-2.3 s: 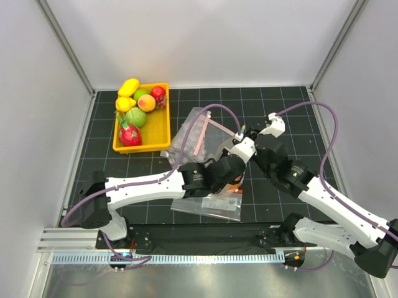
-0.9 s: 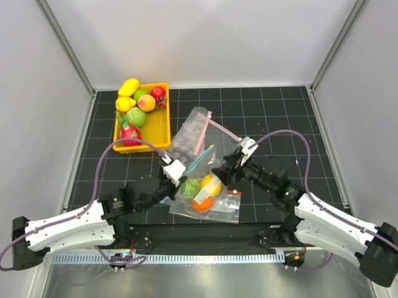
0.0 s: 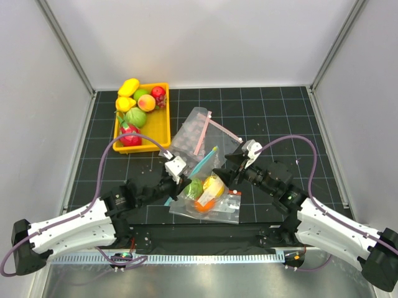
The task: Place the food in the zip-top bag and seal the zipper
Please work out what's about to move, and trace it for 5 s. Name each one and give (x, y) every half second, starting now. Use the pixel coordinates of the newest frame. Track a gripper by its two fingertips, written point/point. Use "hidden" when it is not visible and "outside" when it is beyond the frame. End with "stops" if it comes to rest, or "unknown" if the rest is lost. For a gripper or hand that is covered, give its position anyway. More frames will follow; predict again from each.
clear zip bag with blue zipper: (201, 184) (205, 194) (202, 196) (201, 197) (201, 198) (201, 198) (201, 198) (200, 200) stops
clear zip bag with red zipper: (206, 204) (205, 210) (205, 213) stops
bumpy green fruit: (193, 189) (197, 198) (195, 200) stops
round yellow fruit: (213, 187) (217, 197) (215, 200) (214, 200) (214, 200) (214, 200) (215, 201) (212, 204) stops
orange fruit: (205, 202) (204, 211) (202, 213) (202, 213) (202, 213) (203, 212) (203, 212) (199, 216) stops
small peach-coloured fruit: (203, 184) (205, 192) (204, 194) stops
robot's left gripper: (191, 180)/(191, 180) (200, 193)/(200, 193) (191, 193)/(191, 194) (191, 194)/(191, 194) (190, 187)/(194, 193) (201, 169)/(207, 178) (211, 173)/(211, 173) (211, 178)/(211, 178) (212, 179)/(212, 179) (209, 175)/(211, 181) (205, 168)/(212, 186)
robot's right gripper: (213, 169)/(225, 156) (216, 169)/(228, 155) (213, 178)/(222, 164) (211, 178)/(217, 166) (212, 173)/(212, 173) (213, 175)/(213, 175) (212, 178)/(214, 173) (213, 179)/(214, 173) (214, 180)/(214, 180) stops

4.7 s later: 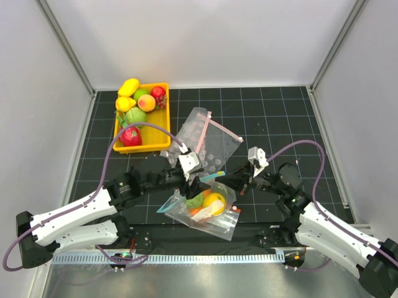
clear zip bag with blue zipper: (201, 200) (199, 202) (199, 203) (198, 203) (198, 203) (200, 202) (207, 195) (216, 185) (236, 177) (246, 174) (246, 174)
bumpy green fruit: (194, 199) (192, 202) (192, 203) (192, 204) (191, 204) (192, 202) (199, 195) (207, 186) (226, 178) (235, 176) (236, 175)
round yellow fruit: (215, 204) (212, 207) (212, 208) (211, 209) (211, 209) (213, 207) (219, 200) (227, 189) (245, 184) (256, 182) (256, 183)
orange fruit: (200, 213) (197, 216) (196, 217) (195, 217) (195, 217) (197, 216) (204, 208) (212, 197) (228, 192) (236, 190) (236, 189)
small peach-coloured fruit: (205, 194) (202, 197) (201, 198) (201, 198) (200, 198) (202, 196) (208, 189) (215, 179) (233, 174) (242, 172) (243, 172)
robot's left gripper: (204, 170)/(211, 186) (205, 167)/(213, 185) (211, 168)/(217, 185) (212, 168)/(217, 182) (215, 176)/(216, 178) (217, 176)/(217, 177) (213, 175)/(213, 177) (209, 175)/(209, 177) (210, 176)/(210, 178) (213, 177)/(213, 178) (212, 172)/(213, 174)
robot's right gripper: (216, 178)/(216, 178) (212, 181)/(212, 181) (211, 183)/(211, 183) (210, 183)/(210, 183) (210, 184)/(210, 184) (213, 181)/(213, 181) (218, 175)/(218, 175) (232, 163)/(232, 163) (257, 152)/(257, 152) (272, 152)/(272, 152) (273, 152)/(273, 152)

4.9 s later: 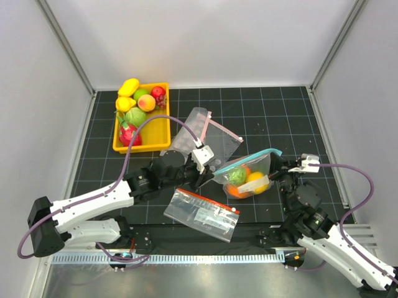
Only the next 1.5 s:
robot's left gripper: (212, 174)/(213, 175) (196, 164)/(210, 178) (174, 152)/(195, 163) (157, 152)/(181, 155)
robot's right gripper: (273, 152)/(273, 152) (259, 149)/(282, 152) (266, 139)/(288, 148) (273, 138)/(295, 149)

